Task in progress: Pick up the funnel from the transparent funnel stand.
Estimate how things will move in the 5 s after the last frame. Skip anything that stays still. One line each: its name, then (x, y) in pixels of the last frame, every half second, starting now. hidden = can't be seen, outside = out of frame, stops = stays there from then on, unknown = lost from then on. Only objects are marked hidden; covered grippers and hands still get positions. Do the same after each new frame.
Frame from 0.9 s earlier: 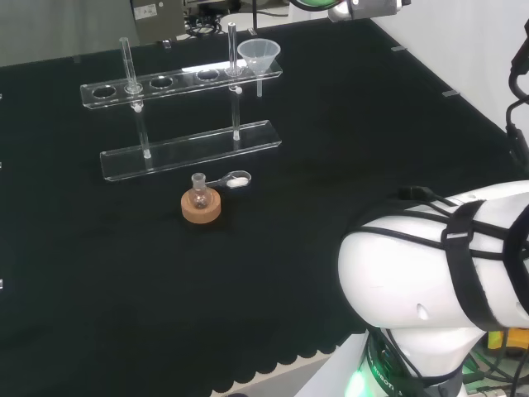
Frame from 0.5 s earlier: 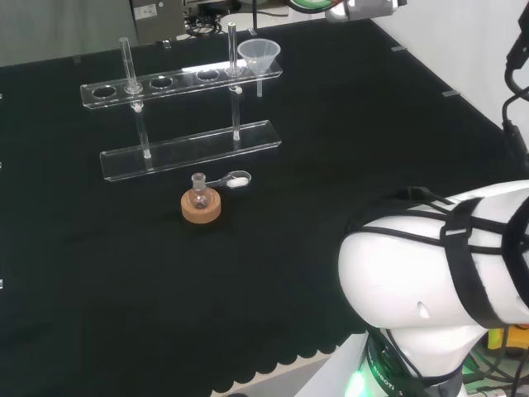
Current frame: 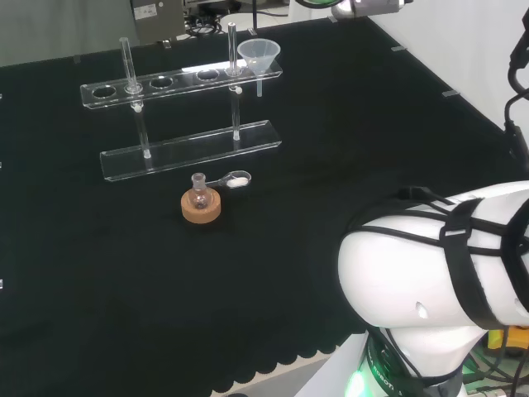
robot's hand: outside outside outside outside outside (258, 17) (251, 28) (247, 42) (250, 43) (251, 49) (252, 51)

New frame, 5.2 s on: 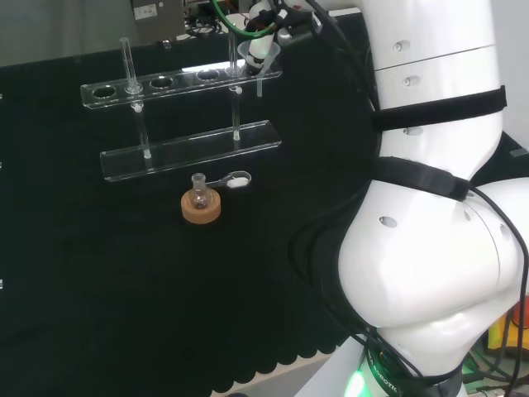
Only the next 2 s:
translucent plastic funnel: (259, 58) (260, 60) (260, 51) (261, 25) (265, 20)
robot's hand: (254, 53) (257, 56) (264, 50) (266, 21) (272, 18)

